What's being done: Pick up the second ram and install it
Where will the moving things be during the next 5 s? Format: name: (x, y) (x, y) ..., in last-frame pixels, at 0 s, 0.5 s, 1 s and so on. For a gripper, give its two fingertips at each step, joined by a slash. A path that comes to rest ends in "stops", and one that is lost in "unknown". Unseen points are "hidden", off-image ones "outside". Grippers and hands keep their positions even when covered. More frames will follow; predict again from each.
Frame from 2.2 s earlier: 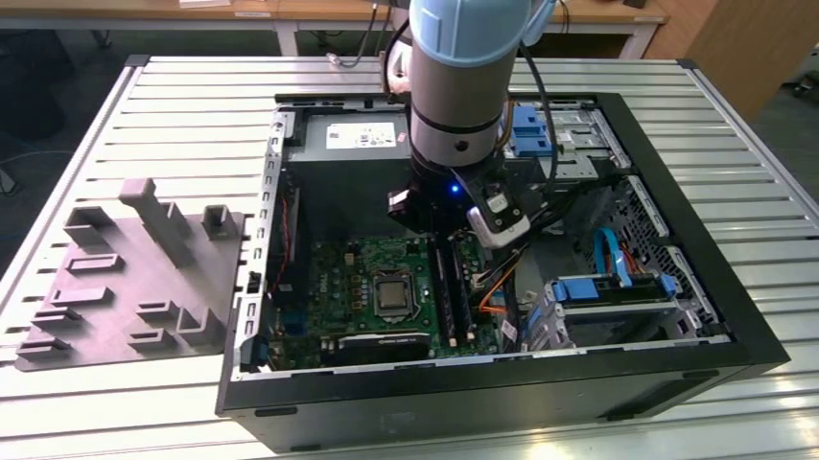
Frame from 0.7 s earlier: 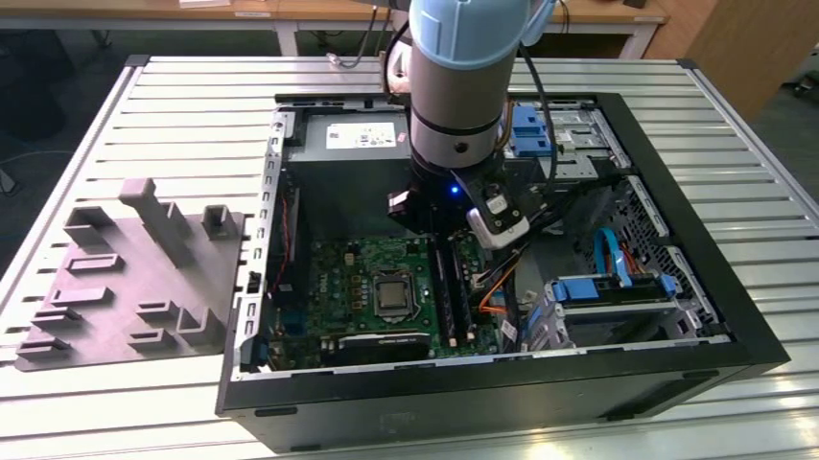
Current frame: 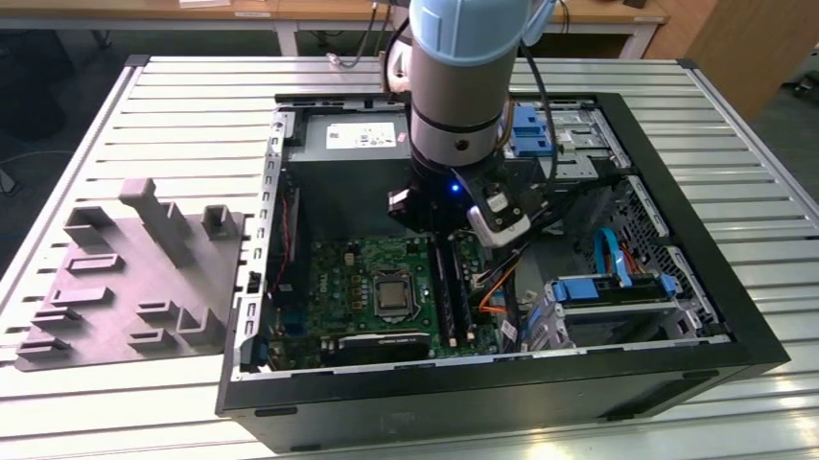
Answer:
gripper: (443, 248)/(443, 248) (444, 241)/(444, 241) (445, 237)/(445, 237) (445, 238)/(445, 239) (446, 244)/(446, 244) (447, 252)/(447, 252) (448, 259)/(448, 259) (450, 268)/(450, 268) (451, 276)/(451, 276) (453, 285)/(453, 285) (454, 294)/(454, 294)

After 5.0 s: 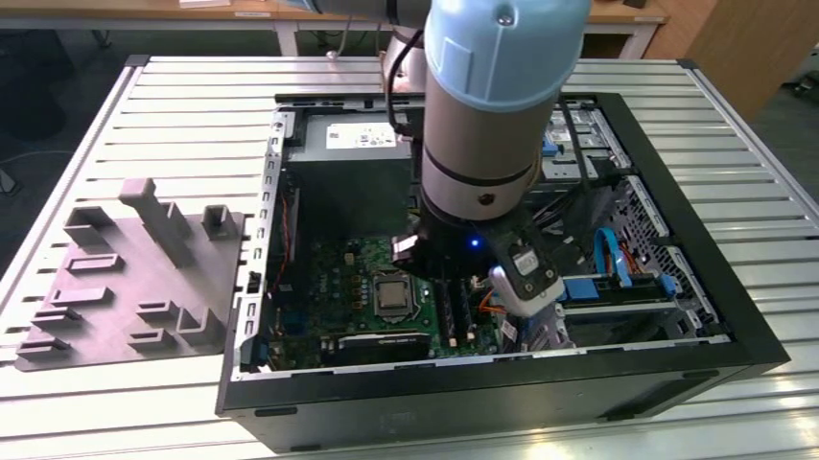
gripper: (454, 294)/(454, 294) (455, 300)/(455, 300) (456, 303)/(456, 303) (456, 307)/(456, 307) (455, 309)/(455, 309) stops

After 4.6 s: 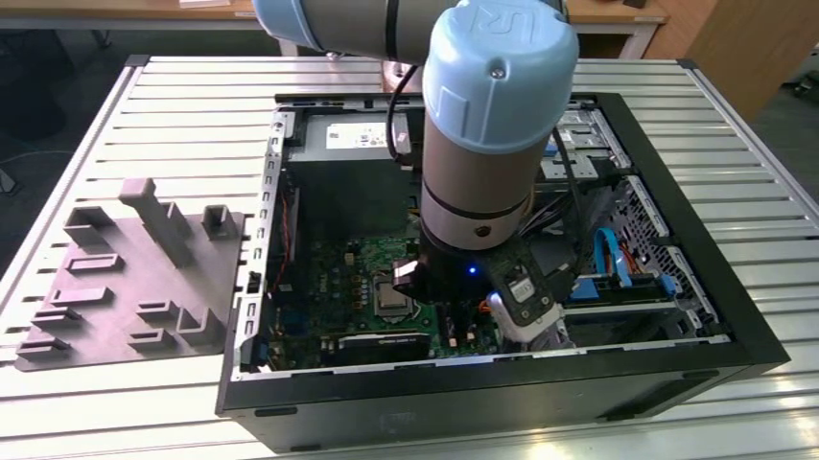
gripper: (454, 315)/(454, 315) (454, 315)/(454, 315) (454, 315)/(454, 315) (454, 316)/(453, 316) (454, 316)/(453, 316) (454, 314)/(454, 314) (456, 308)/(455, 308) (457, 304)/(457, 304) (457, 304)/(457, 304) (456, 301)/(456, 301) (455, 291)/(454, 291)

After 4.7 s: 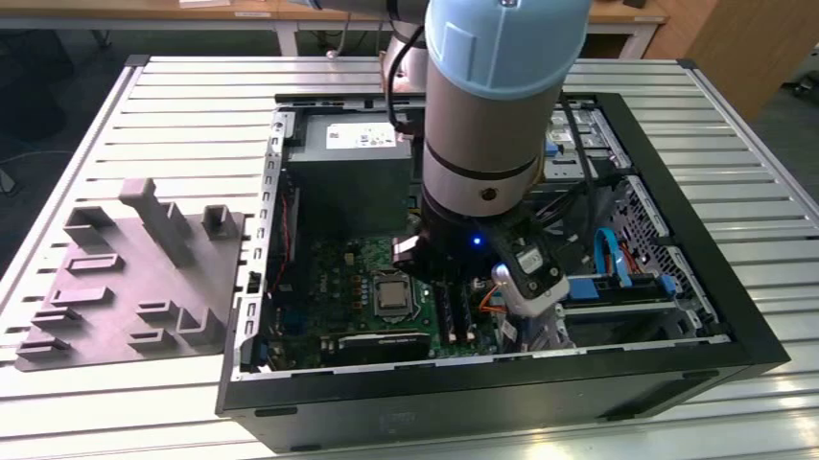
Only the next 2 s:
gripper: (456, 297)/(455, 297) (454, 287)/(454, 287) (452, 277)/(452, 277) (451, 270)/(451, 270) (451, 267)/(451, 267)

